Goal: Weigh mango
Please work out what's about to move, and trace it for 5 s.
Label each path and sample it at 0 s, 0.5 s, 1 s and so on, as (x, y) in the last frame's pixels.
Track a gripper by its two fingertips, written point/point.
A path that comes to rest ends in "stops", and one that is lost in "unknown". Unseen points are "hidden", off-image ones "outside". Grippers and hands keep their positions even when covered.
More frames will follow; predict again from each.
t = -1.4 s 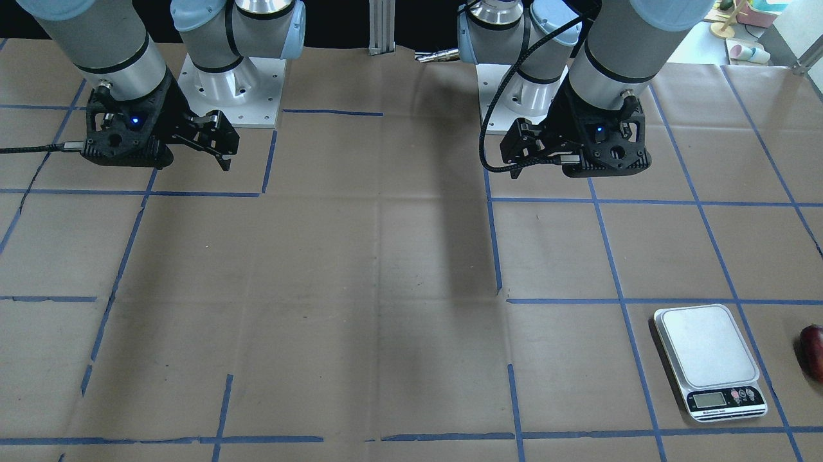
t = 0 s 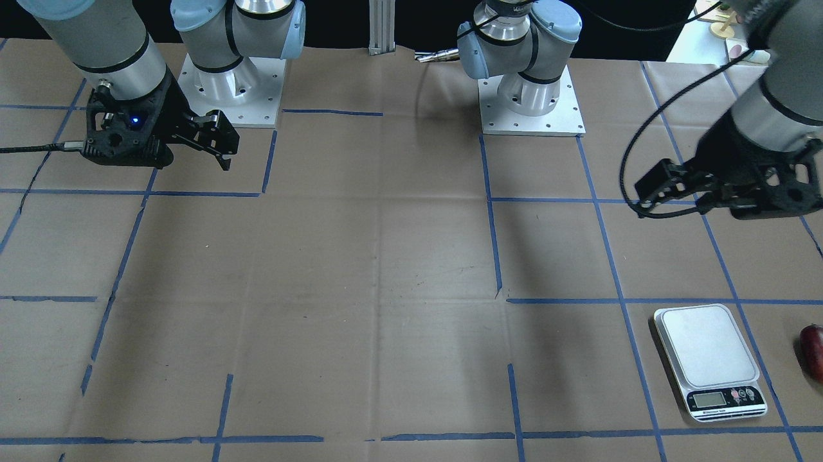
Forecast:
red-yellow mango: (822, 355) (822, 355) (822, 355) (822, 355) (822, 355) hidden hidden hidden hidden (723, 361) (725, 358)
robot's left gripper: (695, 211)/(639, 214) (822, 261)/(770, 261) outside outside outside/(797, 351) outside/(796, 354) outside outside/(796, 325) (742, 342)/(709, 346) (726, 350)/(694, 353) (751, 342)/(705, 347)

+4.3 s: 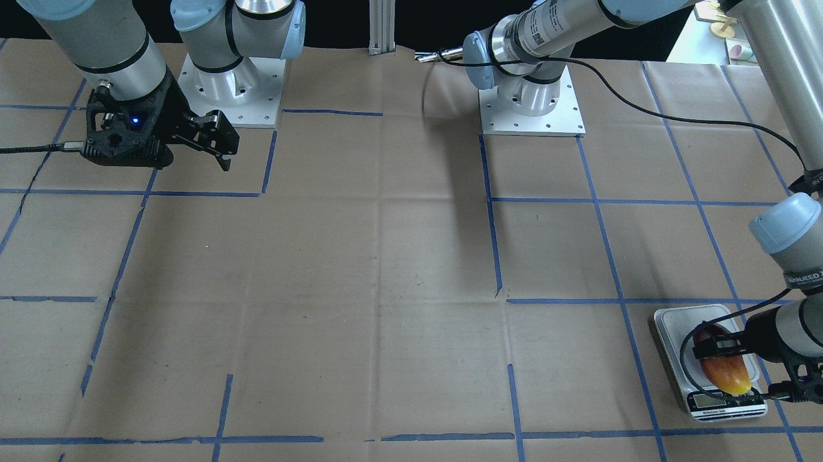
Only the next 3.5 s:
robot's left gripper: (728, 350)/(696, 354) (730, 347)/(697, 351) (784, 315)/(731, 322) (754, 238)/(693, 248) (620, 204)/(558, 210) (579, 195)/(522, 197) (575, 185)/(519, 188) (586, 190)/(529, 194)

